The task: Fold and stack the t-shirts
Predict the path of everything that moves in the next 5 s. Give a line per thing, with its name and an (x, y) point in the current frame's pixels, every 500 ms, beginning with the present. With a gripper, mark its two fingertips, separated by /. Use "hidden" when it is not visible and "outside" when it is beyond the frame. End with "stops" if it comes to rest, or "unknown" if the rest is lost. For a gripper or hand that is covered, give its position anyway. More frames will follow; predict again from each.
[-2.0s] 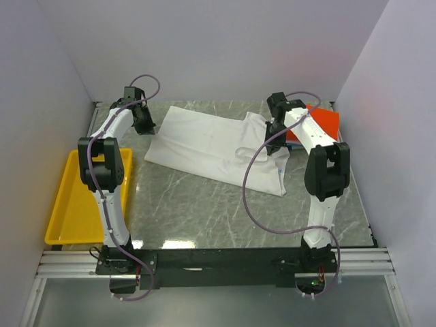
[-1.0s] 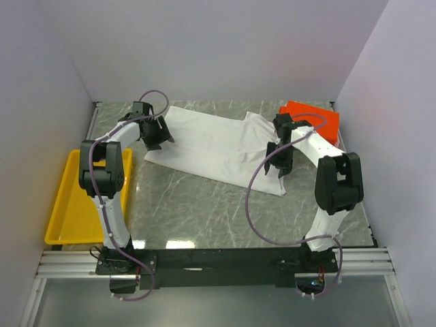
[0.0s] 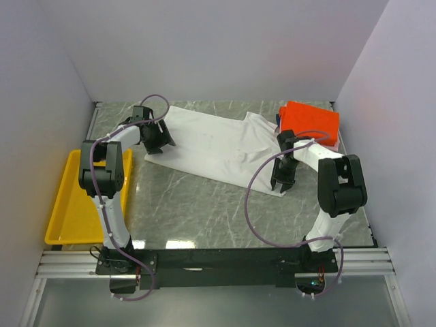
white t-shirt: (219, 149) (217, 156) (214, 164) (213, 169) (213, 172) (213, 176) (213, 185) (213, 194) (212, 197) stops
robot's left gripper: (162, 152)/(175, 145) (160, 159)/(173, 153) (152, 173)/(167, 166) (155, 158)/(170, 152) (160, 166)/(174, 159) (159, 170)/(173, 163) (156, 182)/(170, 174) (155, 193)/(169, 183) (151, 196)/(166, 186) (153, 162)/(169, 153) (153, 161)/(169, 152)
robot's right gripper: (273, 189)/(281, 192) (274, 205)/(281, 207) (273, 216)/(281, 219) (268, 184)/(277, 187) (259, 181)/(268, 184) (260, 195)/(268, 199) (261, 212)/(270, 216) (263, 214)/(272, 218) (263, 180)/(274, 183) (257, 142)/(266, 144) (262, 143)/(270, 145)

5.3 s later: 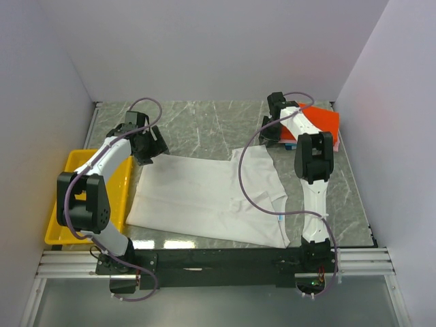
white t-shirt: (211, 198) (211, 198) (211, 197) (214, 194) (214, 193) (214, 193) (215, 192) (219, 184) (218, 183) (216, 185) (216, 188)
robot's left gripper: (153, 162)/(169, 153) (153, 162)/(168, 154) (152, 154)/(168, 148) (151, 149)/(161, 146) (146, 150)/(152, 149) (150, 152)/(154, 151) (153, 151)/(153, 151) (162, 143)/(162, 143) (156, 140)/(156, 140) (156, 139)/(156, 139) (155, 144)/(155, 144)
robot's right gripper: (261, 145)/(267, 147) (263, 146)/(263, 146) (266, 142)/(266, 142) (268, 138)/(268, 138) (268, 138)/(268, 138) (268, 139)/(268, 139) (268, 136)/(268, 136) (273, 126)/(273, 126) (271, 134)/(271, 134) (260, 155)/(260, 155) (261, 160)/(261, 160)

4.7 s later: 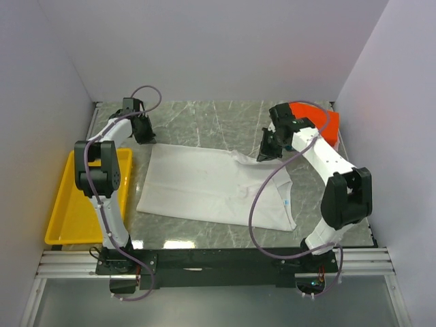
white t-shirt: (216, 186) (215, 189) (215, 193) (215, 195) stops
robot's left gripper: (156, 142)/(156, 142) (152, 143)/(152, 143) (147, 153)/(147, 153) (144, 161)/(144, 161) (142, 167)/(142, 167) (141, 172)/(141, 172) (140, 177)/(142, 176) (142, 166)/(154, 161) (157, 162)/(168, 157) (160, 169)/(170, 164) (161, 172)/(171, 167)
robot's right gripper: (259, 160)/(259, 160) (261, 165)/(261, 165) (261, 175)/(261, 175) (264, 184)/(264, 184) (263, 196)/(263, 196) (262, 210)/(262, 210) (262, 218)/(262, 218) (259, 208)/(273, 211) (269, 190)/(282, 194) (275, 181)/(287, 186) (279, 179)/(289, 184)

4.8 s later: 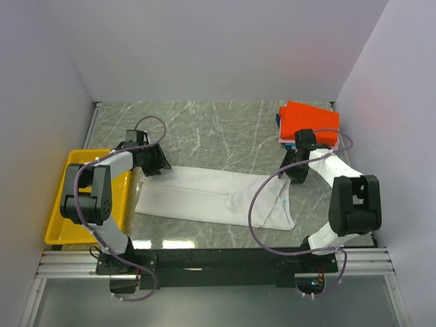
white t-shirt: (215, 196) (215, 196) (214, 196) (214, 196) (214, 195) (212, 189) (209, 183) (210, 184) (210, 183) (210, 177) (210, 177)
robot's left gripper: (161, 172)/(171, 167) (160, 172)/(170, 167) (158, 172)/(169, 167) (165, 159)/(177, 155) (170, 184)/(181, 179) (160, 192)/(173, 186) (158, 191)/(171, 185) (156, 193)/(170, 187) (157, 195)/(171, 188) (168, 201)/(182, 197) (178, 209)/(192, 205)
robot's right gripper: (279, 177)/(290, 182) (282, 181)/(291, 185) (286, 179)/(296, 183) (267, 168)/(278, 172) (248, 181)/(258, 185) (238, 159)/(248, 162) (230, 143)/(239, 146) (236, 156)/(246, 159) (238, 166)/(247, 170) (232, 149)/(241, 152) (227, 142)/(235, 146)

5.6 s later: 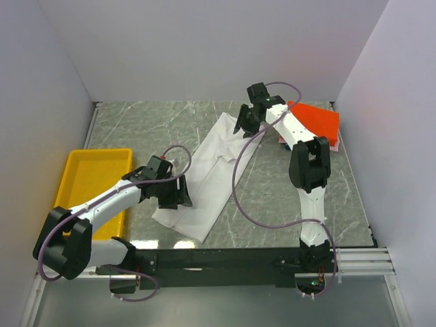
robot's left gripper: (178, 207)/(192, 205) (184, 216)/(198, 215) (194, 221)/(208, 221) (202, 220)/(216, 220) (192, 218)/(208, 218) (192, 220)/(208, 219) (198, 220)/(213, 220) (203, 222)/(217, 223) (215, 220)/(227, 221) (212, 208)/(227, 210) (198, 204)/(214, 206)
robot's right gripper: (234, 134)/(243, 137) (235, 148)/(243, 151) (233, 145)/(241, 148) (230, 140)/(237, 143) (230, 140)/(238, 143) (230, 139)/(238, 143) (229, 134)/(237, 137) (228, 147)/(236, 150) (224, 141)/(232, 144) (224, 136)/(231, 140) (239, 142)/(248, 145)

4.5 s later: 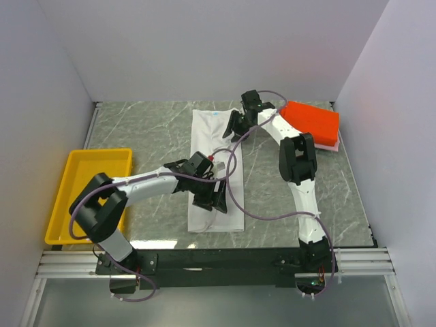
robot's left gripper: (212, 210)/(226, 212) (199, 203)/(214, 205) (203, 209)/(217, 210) (206, 213)/(220, 215) (209, 215)/(223, 216) (204, 210)/(220, 212) (191, 224)/(207, 225) (188, 227)/(203, 227) (187, 226)/(200, 226) (189, 230)/(200, 229) (193, 231)/(199, 231)
robot's right gripper: (224, 137)/(231, 141) (239, 139)/(247, 142) (214, 170)/(222, 172) (197, 186)/(204, 189) (199, 197)/(207, 200) (203, 204)/(211, 206) (203, 204)/(212, 206) (208, 200)/(218, 202) (240, 219)/(249, 220) (243, 223)/(249, 224) (243, 228)/(247, 228)

